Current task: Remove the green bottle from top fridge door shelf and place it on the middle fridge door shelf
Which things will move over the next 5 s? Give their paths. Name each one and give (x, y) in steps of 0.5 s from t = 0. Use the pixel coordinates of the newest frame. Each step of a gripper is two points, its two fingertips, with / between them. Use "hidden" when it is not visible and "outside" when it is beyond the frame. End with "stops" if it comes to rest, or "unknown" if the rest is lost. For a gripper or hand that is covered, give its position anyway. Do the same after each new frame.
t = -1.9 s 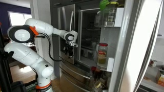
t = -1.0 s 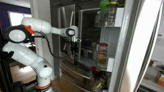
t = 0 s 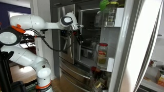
gripper: (83, 45)/(80, 45) (87, 31)/(87, 34) (88, 29)/(87, 33) (89, 21)/(91, 25) (90, 11)/(95, 15) outside/(99, 6) (99, 1)/(101, 6) (101, 2)/(101, 7) (102, 4)/(102, 9) (103, 5)/(103, 8) (102, 3)/(102, 6)

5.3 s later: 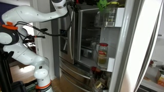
green bottle: (104, 6) (102, 4) (101, 3) (101, 0) (98, 1) (96, 1) (91, 4) (86, 8) (83, 13) (83, 21) (83, 29)
stainless steel fridge door with shelves: (127, 45) (125, 45) (122, 45) (121, 45) stops
gripper: outside/(99, 3) outside outside outside outside outside outside outside/(82, 2) (80, 7)/(79, 10) (80, 17)/(78, 20) (82, 24)/(80, 27)

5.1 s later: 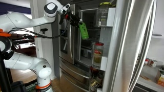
green bottle: (84, 30) (87, 34) (90, 35) (92, 36) (94, 38) (94, 41) (94, 42) (95, 44) (96, 44) (96, 45) (96, 45)
gripper: (82, 24)/(80, 27) (85, 29)/(83, 32) (89, 29)/(86, 32) (91, 31)/(88, 34) (92, 34)/(90, 36) (93, 38)/(91, 39) (92, 41)/(92, 40) (92, 42)/(93, 40) (93, 42)/(94, 40) (94, 42)/(95, 41) (94, 42)/(95, 40)

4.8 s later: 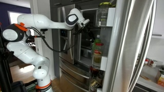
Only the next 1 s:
gripper: (94, 42)/(95, 40) (93, 41)/(94, 39) (88, 39)/(89, 38)

